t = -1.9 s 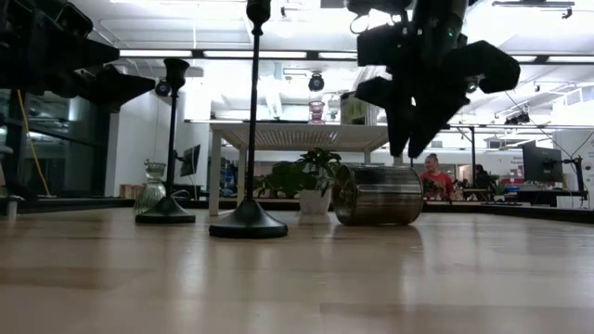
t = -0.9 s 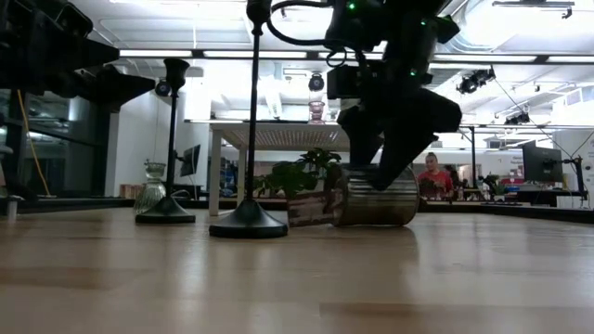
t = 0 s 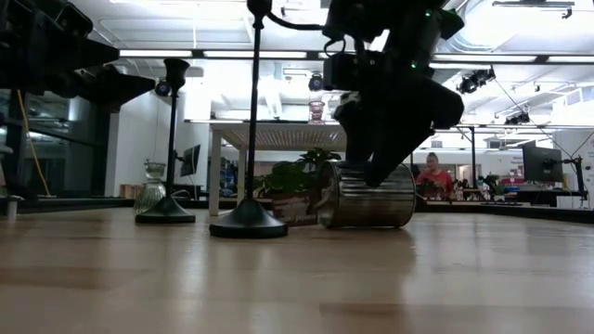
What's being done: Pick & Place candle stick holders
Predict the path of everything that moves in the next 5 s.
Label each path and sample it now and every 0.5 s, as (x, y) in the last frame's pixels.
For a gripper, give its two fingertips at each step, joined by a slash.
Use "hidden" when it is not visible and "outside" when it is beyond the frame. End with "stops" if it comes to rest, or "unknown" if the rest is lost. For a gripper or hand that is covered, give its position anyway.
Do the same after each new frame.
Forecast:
ribbed silver candle holder with tag: (367, 195) (379, 195) (390, 195) (396, 185) (375, 138) (354, 90) (332, 53) (317, 47) (311, 70) (311, 92) (314, 97)
robot's right gripper: (385, 199)/(360, 192) (400, 192)/(373, 191) (437, 232)/(392, 225) (426, 233)/(387, 226) (391, 165)/(372, 166) (353, 122)/(346, 126) (306, 63)/(315, 74) (291, 56)/(315, 66) (281, 79)/(308, 90) (287, 104)/(315, 113) (285, 107)/(318, 116)

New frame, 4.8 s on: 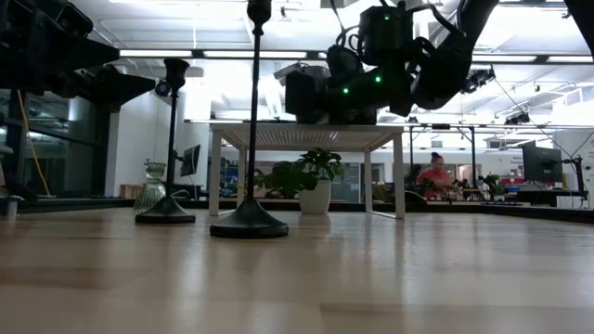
robot's right gripper: (286, 107)/(317, 116) (286, 102)/(319, 113) (289, 98)/(323, 109) (292, 91)/(325, 99) (292, 86)/(324, 91) (286, 74)/(318, 78) (288, 60)/(320, 61) (286, 39)/(307, 40) (307, 79)/(314, 77) (306, 102)/(306, 102) (312, 109)/(313, 109)

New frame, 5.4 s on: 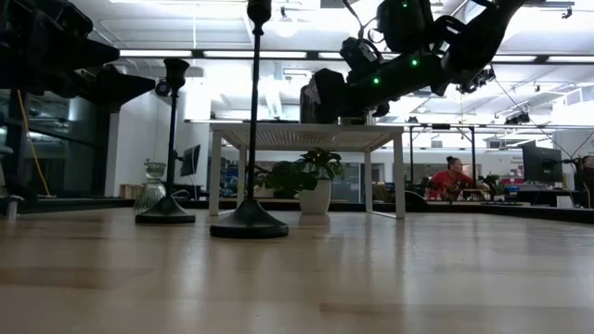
robot's right gripper: (315, 111)/(315, 111) (315, 111)/(315, 111) (316, 112)/(316, 112) (316, 111)/(316, 111) (316, 112)/(316, 112) (316, 109)/(316, 109) (313, 104)/(313, 104) (309, 102)/(309, 102) (308, 100)/(308, 101) (306, 99)/(306, 99) (333, 99)/(333, 99)

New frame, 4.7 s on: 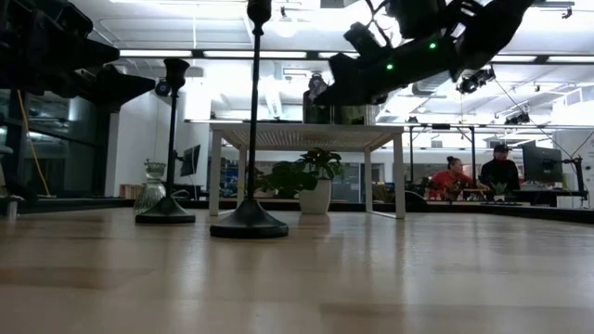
robot's left gripper: (151, 87)/(117, 61) (151, 87)/(118, 61) (151, 87)/(117, 61) (151, 87)/(118, 61) (151, 87)/(117, 61) (151, 87)/(117, 61) (151, 87)/(117, 61) (151, 87)/(117, 61) (153, 81)/(122, 54) (153, 82)/(122, 52) (157, 89)/(143, 58)
robot's right gripper: (314, 100)/(314, 100) (350, 100)/(350, 100) (407, 118)/(407, 118) (434, 109)/(434, 109) (442, 98)/(441, 99) (453, 95)/(453, 95) (456, 104)/(456, 104) stops

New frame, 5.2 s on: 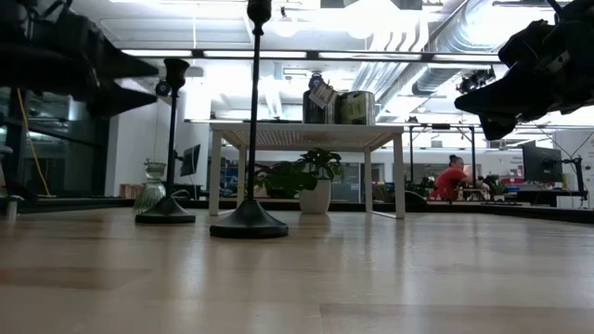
robot's left gripper: (154, 100)/(156, 78) (137, 118)/(155, 122) (120, 136)/(145, 147) (115, 153)/(140, 165) (115, 163)/(143, 173) (136, 171)/(158, 180) (143, 175)/(163, 180) (149, 175)/(162, 178) (152, 173)/(163, 176) stops

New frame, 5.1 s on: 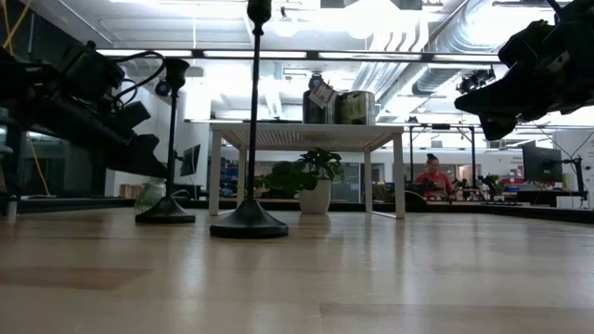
ribbed pale green glass candlestick holder: (154, 190) (159, 183) (171, 161) (184, 119) (219, 93) (251, 99) (263, 110) (267, 118) (263, 122) stops
robot's left gripper: (155, 174)/(162, 175) (164, 163)/(171, 164) (172, 148)/(180, 148) (185, 102)/(194, 104) (219, 69)/(227, 70) (254, 88)/(259, 86) (266, 96)/(270, 94) (265, 107)/(270, 106) (262, 112)/(268, 110) stops

